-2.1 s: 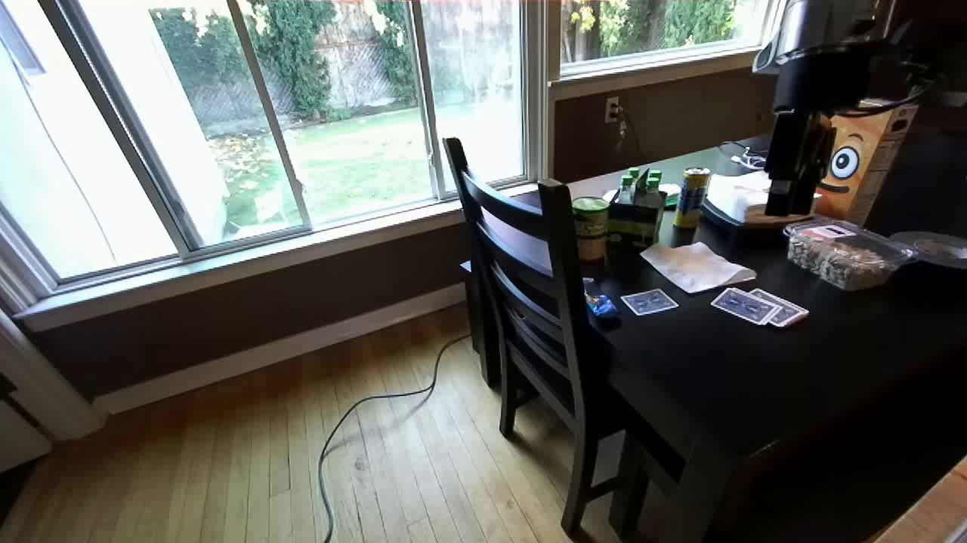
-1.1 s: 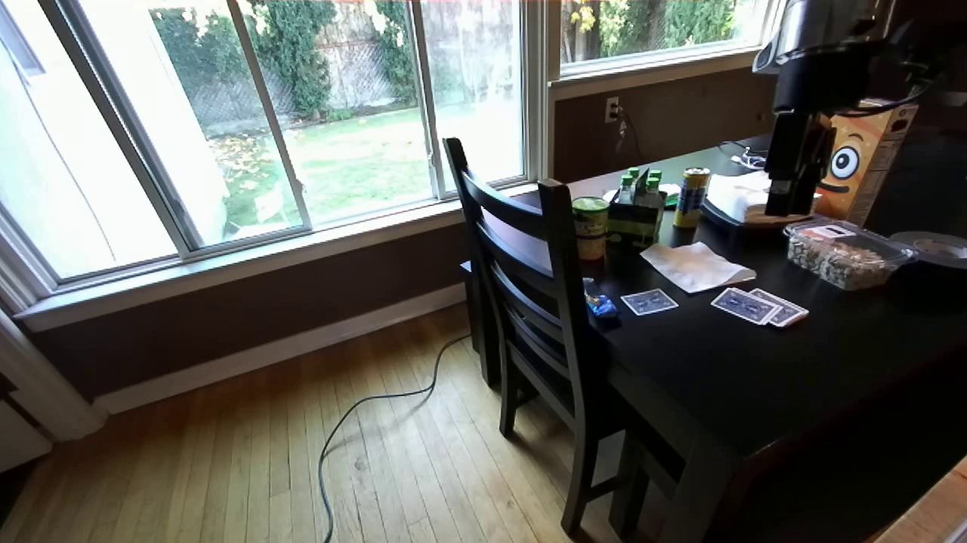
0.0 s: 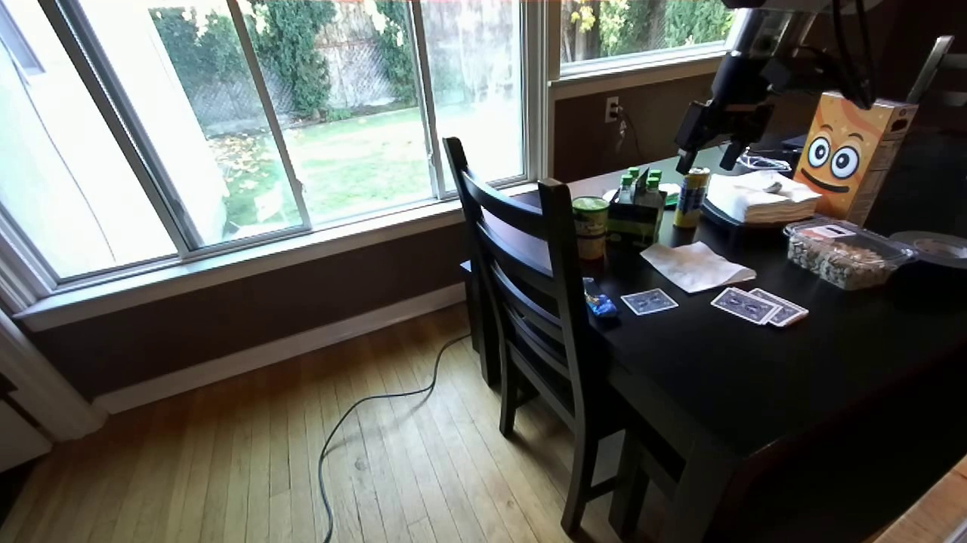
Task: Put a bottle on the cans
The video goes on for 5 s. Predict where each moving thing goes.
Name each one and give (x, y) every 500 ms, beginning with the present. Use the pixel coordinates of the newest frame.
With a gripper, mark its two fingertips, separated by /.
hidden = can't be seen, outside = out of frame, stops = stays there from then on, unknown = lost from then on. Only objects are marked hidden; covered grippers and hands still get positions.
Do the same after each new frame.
gripper: (726, 169)/(685, 174) (704, 154)/(665, 161) (675, 167)/(638, 171) (657, 183)/(636, 186) (655, 183)/(643, 184) (657, 183)/(646, 184) (661, 188)/(641, 190) (671, 186)/(654, 188) (664, 185)/(645, 188) stops

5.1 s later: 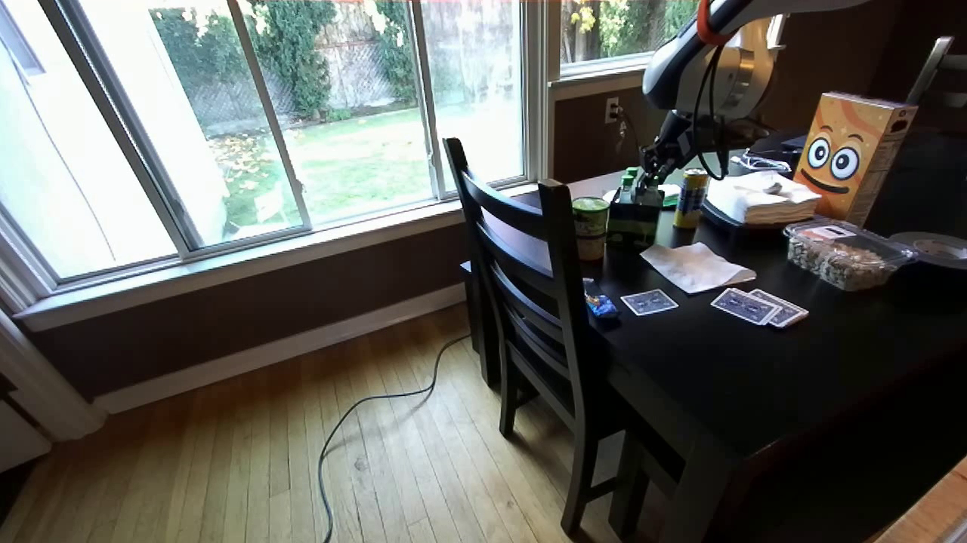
small clear bottle with green cap: (639, 204) (655, 182) (666, 188) (657, 192) (633, 193) (623, 171) (607, 162) (593, 167) stops
gripper: (659, 183)/(648, 184) (671, 151)/(659, 152) (700, 137)/(687, 139) (661, 163)/(649, 164) (652, 147)/(640, 149) (649, 116)/(636, 117) (622, 118)/(610, 119) (607, 127)/(596, 129) (602, 131)/(591, 132) (603, 133)/(592, 134) (614, 129)/(586, 132)

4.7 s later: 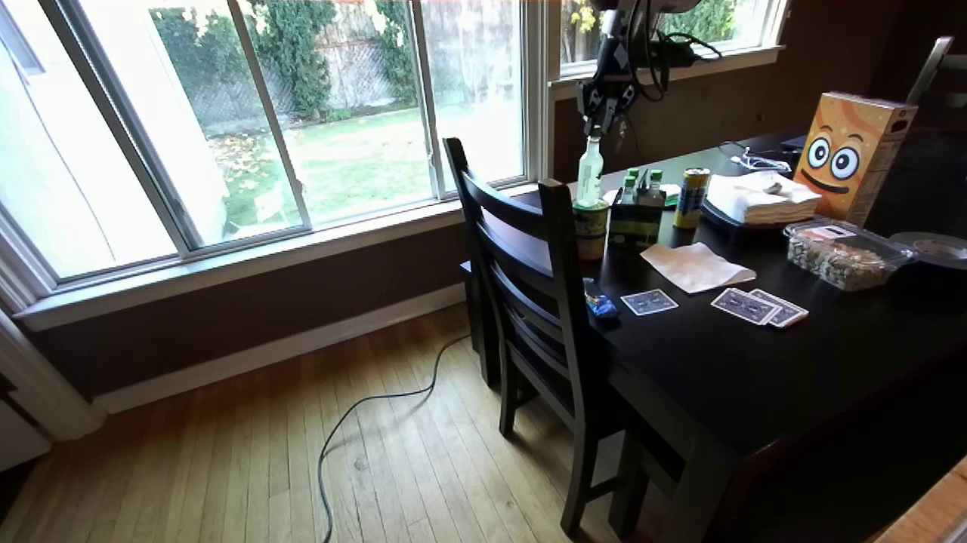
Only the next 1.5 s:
gripper: (606, 133)/(590, 134) (619, 124)/(584, 127) (645, 97)/(607, 103) (676, 100)/(637, 112)

